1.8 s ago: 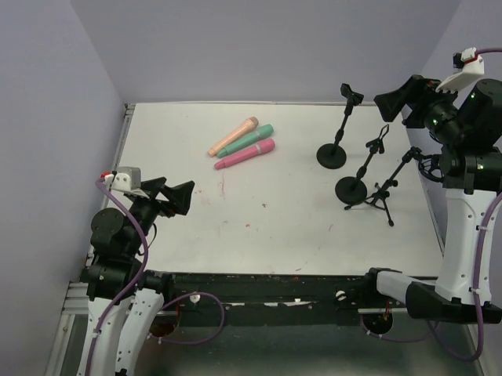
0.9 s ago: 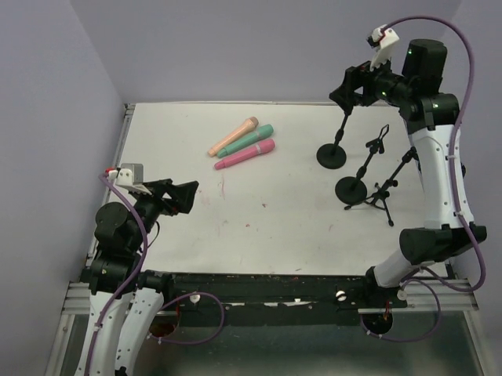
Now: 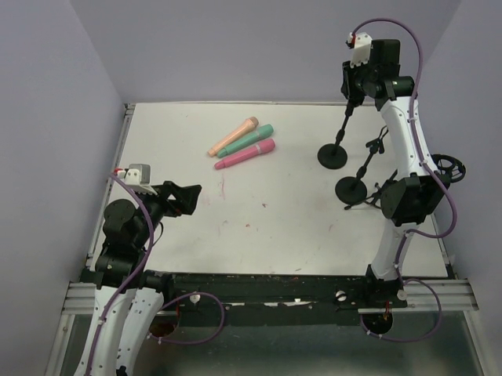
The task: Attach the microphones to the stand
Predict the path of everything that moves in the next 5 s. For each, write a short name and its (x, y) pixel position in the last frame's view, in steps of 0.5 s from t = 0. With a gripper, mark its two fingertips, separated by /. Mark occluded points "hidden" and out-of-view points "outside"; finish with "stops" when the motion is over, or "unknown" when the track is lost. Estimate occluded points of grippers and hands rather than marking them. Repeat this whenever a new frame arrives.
black round-base microphone stand: (339, 136) (295, 156) (266, 187) (255, 206) (253, 208) (253, 208) (253, 208) (264, 200) (280, 192) (286, 189) (286, 189)
robot's left gripper: (176, 184)/(200, 185) (180, 183)/(203, 187) (197, 186)/(216, 198) (212, 195)/(228, 211) (224, 203)/(239, 222) (245, 197)/(257, 213) (257, 191)/(264, 201) (270, 191)/(270, 191) (296, 174)/(296, 174) (289, 171)/(299, 186) (239, 166)/(254, 179)
robot's right gripper: (340, 90)/(346, 88) (315, 100)/(318, 98) (256, 165)/(257, 160) (246, 179)/(246, 172) (240, 200)/(237, 175) (278, 175)/(279, 150) (295, 198)/(296, 175) (297, 201)/(298, 179) (304, 204)/(307, 182) (306, 209)/(310, 188) (307, 217)/(311, 196)

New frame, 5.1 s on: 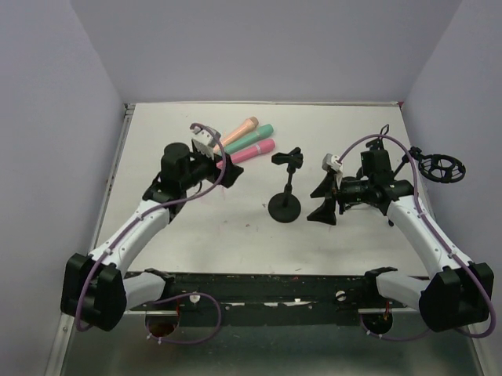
robot's left gripper: (224, 157)/(243, 168) (212, 127)/(232, 133) (217, 130)/(230, 135) (228, 143)/(237, 149) (233, 145)/(242, 150) (233, 152)/(242, 157) (231, 151)/(241, 156) (223, 148)/(235, 153) (198, 156)/(219, 161) (183, 172)/(208, 176) (178, 182)/(202, 186)
robot's right gripper: (307, 217)/(311, 196) (308, 216)/(311, 195) (307, 218)/(310, 198) (307, 218)/(311, 198) (308, 218)/(311, 197) (308, 218)/(311, 197) (308, 218)/(311, 197) (310, 218)/(313, 197) (314, 192)/(318, 168) (308, 129)/(319, 111) (279, 112)/(298, 107)

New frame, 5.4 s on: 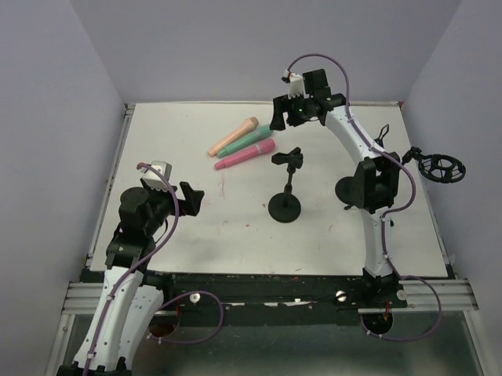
pink microphone: (246, 154) (246, 154) (246, 154) (247, 160) (247, 171) (246, 183) (244, 187) (244, 187) (245, 182) (250, 161) (254, 125)
robot's left gripper: (178, 186)/(203, 191) (177, 185)/(203, 190) (178, 185)/(203, 190) (178, 185)/(203, 190) (179, 185)/(204, 190) (180, 185)/(204, 190) (183, 186)/(207, 191) (185, 187)/(208, 192) (187, 187)/(210, 193) (193, 187)/(214, 195) (197, 163)/(218, 174)
robot's right gripper: (269, 128)/(285, 123) (260, 137)/(270, 132) (259, 138)/(268, 134) (261, 146)/(270, 142) (260, 147)/(271, 140) (255, 175)/(260, 163) (259, 192)/(259, 177) (265, 193)/(264, 177) (266, 188)/(265, 178) (272, 169)/(271, 158) (278, 130)/(277, 115)

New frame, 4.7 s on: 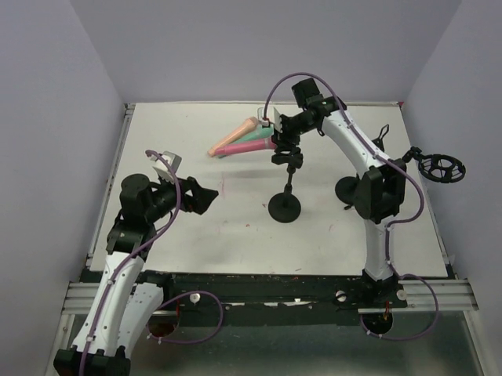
pink microphone: (252, 146) (256, 107) (256, 120) (249, 155) (249, 165) (248, 175) (240, 188) (213, 186) (217, 179) (219, 177) (237, 157)
robot's left gripper: (196, 182)/(217, 191) (192, 149)/(214, 162) (192, 103)/(212, 116) (250, 128)/(258, 130) (271, 158)/(278, 162) (274, 168)/(277, 170) (259, 185)/(262, 190) (224, 168)/(231, 177) (226, 166)/(233, 174) (225, 164)/(232, 174) (244, 143)/(250, 151)
robot's right gripper: (274, 151)/(273, 138) (283, 114)/(283, 97) (290, 121)/(289, 101) (287, 149)/(281, 129) (285, 158)/(278, 139) (283, 166)/(276, 146) (290, 174)/(284, 131) (305, 170)/(310, 136) (299, 168)/(298, 137) (295, 174)/(292, 148) (294, 177)/(291, 153)

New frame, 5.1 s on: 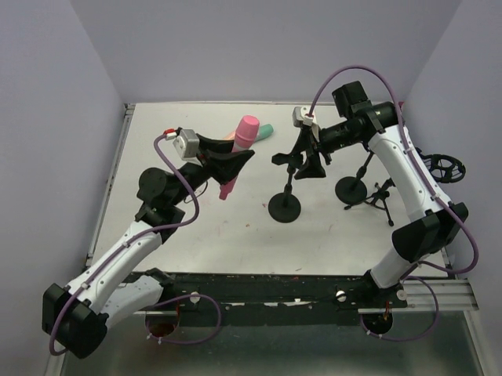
pink microphone: (240, 154) (253, 151) (267, 148) (277, 145) (282, 141) (283, 138) (285, 139) (284, 143) (278, 143) stops
robot's left gripper: (246, 141)/(252, 148) (260, 129)/(265, 136) (277, 130)/(282, 137) (282, 133)/(287, 139) (290, 126)/(295, 133) (290, 125)/(296, 131) (293, 126)/(298, 132) (289, 127)/(301, 142) (280, 120)/(293, 141) (274, 116)/(290, 140) (279, 126)/(292, 147)
robot's right gripper: (294, 177)/(291, 154) (294, 170)/(292, 160) (293, 169)/(292, 159) (294, 169)/(293, 159) (294, 168)/(294, 159) (292, 167)/(292, 158) (289, 174)/(288, 158) (289, 175)/(288, 158) (290, 175)/(290, 156) stops

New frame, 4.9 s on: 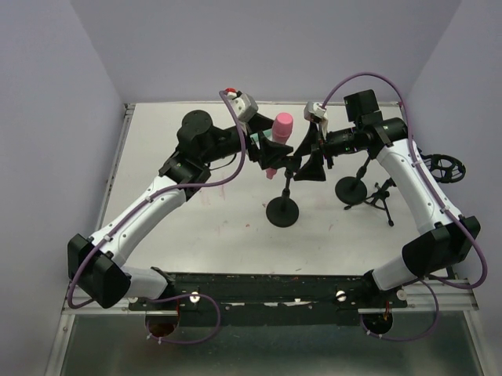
pink microphone: (278, 143) (278, 143) (279, 144) (279, 146) (279, 148) (283, 151) (283, 152) (283, 152) (283, 152) (285, 152) (287, 154)
robot's left gripper: (278, 123)/(292, 146) (283, 132)/(291, 144) (286, 134)/(291, 144) (285, 137)/(290, 148) (287, 140)/(292, 151) (290, 142)/(296, 152) (275, 137)/(290, 159) (246, 195)/(260, 217) (270, 202)/(285, 223) (291, 185)/(302, 196) (300, 186)/(300, 186)
robot's right gripper: (293, 178)/(293, 156) (293, 179)/(293, 157) (295, 178)/(295, 155) (295, 182)/(294, 163) (294, 176)/(294, 169) (296, 185)/(294, 162) (303, 184)/(303, 157) (317, 187)/(324, 164) (315, 216)/(322, 193) stops

